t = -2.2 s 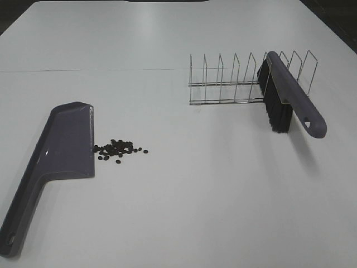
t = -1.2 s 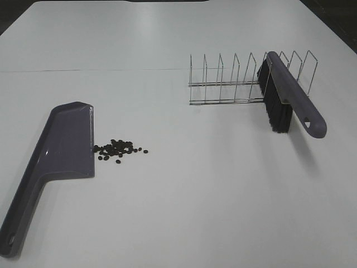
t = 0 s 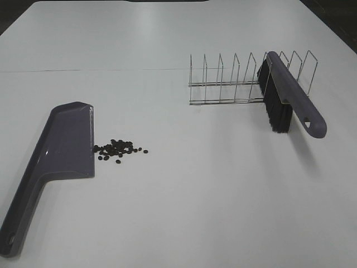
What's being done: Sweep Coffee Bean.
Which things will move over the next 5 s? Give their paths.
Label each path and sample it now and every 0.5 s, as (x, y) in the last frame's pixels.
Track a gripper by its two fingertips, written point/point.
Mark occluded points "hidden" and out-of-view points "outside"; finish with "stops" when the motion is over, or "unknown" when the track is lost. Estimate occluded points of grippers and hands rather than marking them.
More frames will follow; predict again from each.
dark gray dustpan: (54, 165) (54, 165) (54, 165) (54, 165) (50, 164) (44, 163) (41, 162) (42, 163) stops
left gripper: outside outside outside (46, 198)/(0, 207) (39, 199)/(0, 205) (24, 202)/(0, 201) (15, 203)/(0, 199) (14, 204)/(0, 200) (13, 206)/(0, 202) stops
right gripper: outside outside outside outside outside outside outside outside (298, 49)/(338, 44) (284, 61)/(319, 58) (275, 78)/(306, 75)

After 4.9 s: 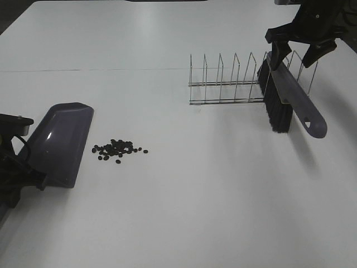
dark gray dustpan: (41, 165) (41, 165) (41, 165) (41, 165) (41, 165) (41, 166) (35, 172) (39, 170) (43, 171) (46, 172) (46, 172)
gray hand brush with black bristles: (288, 95) (288, 95) (289, 95) (294, 93) (310, 50) (311, 60) (274, 127) (217, 128) (170, 141) (131, 154) (99, 158)
left gripper: (14, 208)/(0, 203) (14, 208)/(0, 203) (14, 208)/(0, 203) (14, 208)/(0, 203) (14, 208)/(0, 203) (13, 209)/(0, 204) (2, 215)/(0, 210) (6, 213)/(0, 208) (10, 214)/(0, 210) (14, 215)/(0, 211) (15, 216)/(0, 211)
right gripper: (273, 70)/(305, 68) (277, 93)/(306, 91) (278, 92)/(301, 90) (283, 92)/(299, 88) (298, 48)/(313, 42) (298, 58)/(316, 51) (251, 125)/(266, 117) (198, 127)/(213, 121) (153, 137)/(168, 131) (113, 145)/(130, 140) (83, 147)/(102, 142)

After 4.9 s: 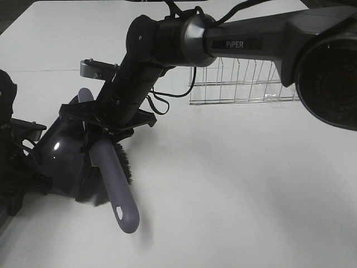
dark gray dustpan: (46, 172) (46, 172) (47, 171) (45, 168) (43, 167) (45, 165) (47, 164) (47, 164) (48, 164) (48, 163) (53, 159)
gray hand brush with black bristles: (104, 163) (86, 143) (104, 108) (174, 77) (265, 109) (310, 122) (312, 117) (303, 105) (297, 99) (292, 95) (292, 94)
pile of coffee beans: hidden hidden (57, 162) (53, 160) (51, 158) (51, 157) (52, 156) (52, 156) (52, 156) (53, 156) (58, 151)
left gripper: (15, 216)/(0, 211) (15, 216)/(0, 211) (19, 214)/(3, 210) (20, 213)/(4, 209) (21, 211)/(4, 207) (25, 209)/(8, 205) (27, 208)/(10, 204) (28, 208)/(11, 204) (28, 208)/(11, 204) (29, 207)/(12, 203) (34, 202)/(17, 198)
right gripper: (86, 151)/(106, 146) (72, 135)/(91, 130) (90, 107)/(107, 100) (155, 76)/(173, 68) (240, 108)/(259, 99) (296, 122)/(313, 114) (300, 116)/(317, 110) (288, 103)/(304, 97) (283, 97)/(299, 92) (279, 92)/(297, 88) (273, 81)/(305, 77)

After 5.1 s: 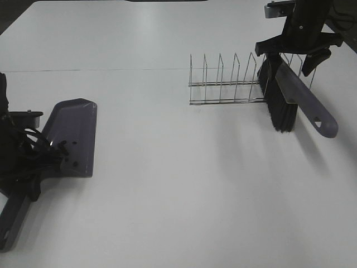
dark gray dustpan: (54, 159) (67, 146) (73, 142) (70, 143) stops
pile of coffee beans: (59, 151) (72, 140) (77, 137) (74, 138) stops
left gripper: (35, 201)/(18, 197) (53, 182)/(35, 179) (59, 179)/(41, 175) (37, 173)/(15, 172) outside outside outside outside outside outside outside
right gripper: (272, 80)/(306, 76) (268, 59)/(308, 55) (277, 21)/(322, 17) (313, 64)/(344, 62) (347, 124)/(356, 124) outside outside outside outside outside outside

